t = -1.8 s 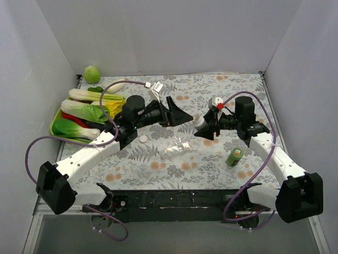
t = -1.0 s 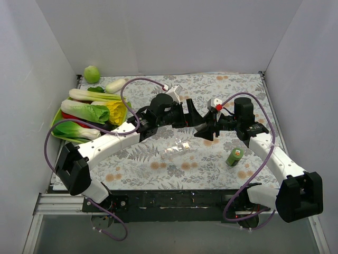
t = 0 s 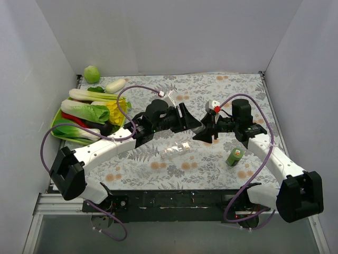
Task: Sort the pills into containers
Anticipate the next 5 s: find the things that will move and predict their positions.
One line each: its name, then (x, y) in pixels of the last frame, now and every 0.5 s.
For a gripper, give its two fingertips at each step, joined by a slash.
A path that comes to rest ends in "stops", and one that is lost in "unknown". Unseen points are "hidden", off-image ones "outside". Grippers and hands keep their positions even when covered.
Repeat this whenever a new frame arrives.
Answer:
white pill bottle: (200, 129) (205, 115) (211, 98) (227, 77) (240, 77) (210, 108) (196, 134) (191, 146) (189, 146) stops
robot's left gripper: (192, 125)/(200, 123) (187, 124)/(198, 119) (148, 107)/(163, 105) (141, 119)/(157, 119) (143, 120)/(159, 122) (143, 127)/(159, 138) (144, 137)/(158, 151) (142, 134)/(156, 150) stops
robot's right gripper: (193, 136)/(194, 127) (193, 135)/(194, 125) (222, 78)/(229, 71) (233, 70)/(239, 60) (215, 92)/(218, 80) (199, 118)/(201, 107) (195, 147)/(193, 136) (192, 155)/(190, 145) (192, 152)/(191, 142) stops

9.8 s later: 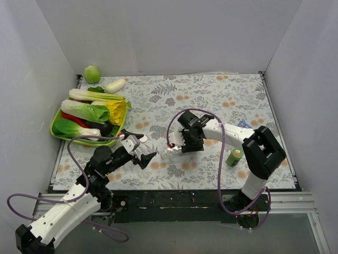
robot's left gripper: (144, 135)/(157, 152) (144, 135)/(157, 152) (144, 135)/(157, 152) (144, 135)/(157, 152) (144, 135)/(157, 152) (144, 135)/(157, 152) (144, 135)/(157, 152) (144, 135)/(157, 152) (144, 135)/(157, 152) (142, 134)/(155, 150) (142, 132)/(158, 138)
robot's right gripper: (196, 150)/(194, 141) (196, 150)/(194, 140) (196, 150)/(194, 140) (196, 150)/(194, 140) (196, 150)/(194, 140) (196, 150)/(194, 140) (196, 149)/(194, 140) (196, 150)/(194, 140) (195, 151)/(193, 141) (194, 149)/(193, 140) (186, 148)/(187, 137)

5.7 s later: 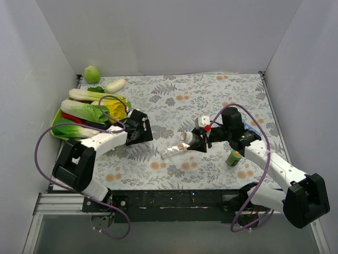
white pill bottle: (190, 139) (190, 139) (190, 139) (190, 139) (190, 140) (190, 140) (190, 140) (190, 145) (189, 148) (188, 147) (186, 145)
white bottle cap: hidden hidden hidden (173, 135) (181, 138) (182, 138) (183, 138) (184, 142) (182, 145) (183, 156) (184, 173)
robot's left gripper: (135, 142)/(149, 139) (139, 139)/(146, 138) (157, 128)/(162, 127) (174, 136)/(177, 133) (180, 139)/(182, 136) (181, 137)/(185, 134) (181, 137)/(186, 134) (182, 141)/(186, 140) (180, 142)/(184, 143) (174, 136)/(183, 139) (170, 134)/(180, 137)
robot's right gripper: (186, 147)/(186, 136) (187, 148)/(186, 137) (187, 148)/(187, 137) (187, 148)/(187, 137) (186, 149)/(186, 138) (186, 147)/(188, 137) (187, 147)/(188, 137) (186, 154)/(187, 145) (183, 158)/(182, 150) (182, 157)/(180, 149) (182, 155)/(181, 146)

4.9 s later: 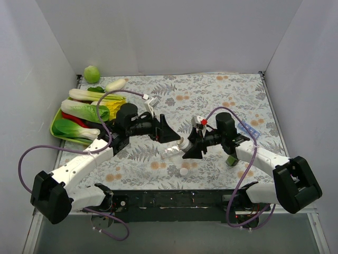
white pill bottle: (186, 145) (191, 139) (201, 129) (203, 128) (203, 128) (203, 130) (198, 135) (190, 140) (187, 141) (185, 141) (183, 141)
white bottle cap: (184, 171) (186, 178) (186, 178) hidden hidden hidden hidden (170, 146) (172, 143) (173, 141) (174, 139)
robot's left gripper: (171, 133)/(180, 137) (162, 151)/(173, 153) (174, 171)/(187, 180) (182, 171)/(194, 179) (183, 176)/(190, 180) (177, 172)/(183, 176) (168, 148)/(172, 147) (170, 146)/(173, 144) (173, 144)/(175, 141) (172, 140)/(174, 137) (172, 140)/(174, 137)
robot's right gripper: (182, 156)/(180, 147) (184, 152)/(184, 142) (196, 138)/(200, 129) (199, 137)/(202, 128) (199, 137)/(202, 128) (199, 137)/(202, 129) (193, 145)/(195, 135) (190, 146)/(191, 135) (186, 147)/(186, 136) (184, 150)/(184, 139) (182, 149)/(182, 138)

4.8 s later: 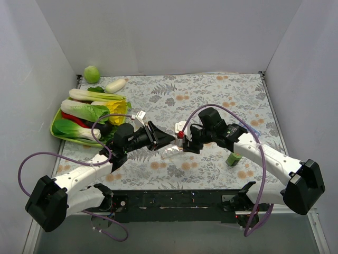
white pill bottle: (183, 142) (183, 141) (182, 140) (183, 141) (184, 143) (185, 144) (184, 143) (184, 142) (182, 141) (184, 134) (184, 134)
white bottle cap: (174, 140) (174, 139) (175, 138) (176, 138) (177, 140) (178, 142) (178, 140) (177, 139) (176, 137) (177, 131) (177, 131)
robot's left gripper: (172, 140)/(174, 137) (171, 139)/(174, 136) (172, 139)/(176, 136) (173, 138)/(177, 135) (175, 139)/(178, 137) (176, 138)/(179, 139) (175, 135)/(178, 137) (172, 134)/(179, 139) (162, 129)/(172, 131) (164, 129)/(173, 122) (172, 130)/(180, 124)
robot's right gripper: (183, 150)/(183, 139) (181, 149)/(182, 138) (182, 150)/(183, 139) (181, 150)/(182, 140) (181, 153)/(181, 143) (180, 155)/(179, 147) (179, 153)/(177, 146) (179, 153)/(176, 145) (180, 152)/(178, 143) (182, 142)/(183, 131) (182, 144)/(182, 133)

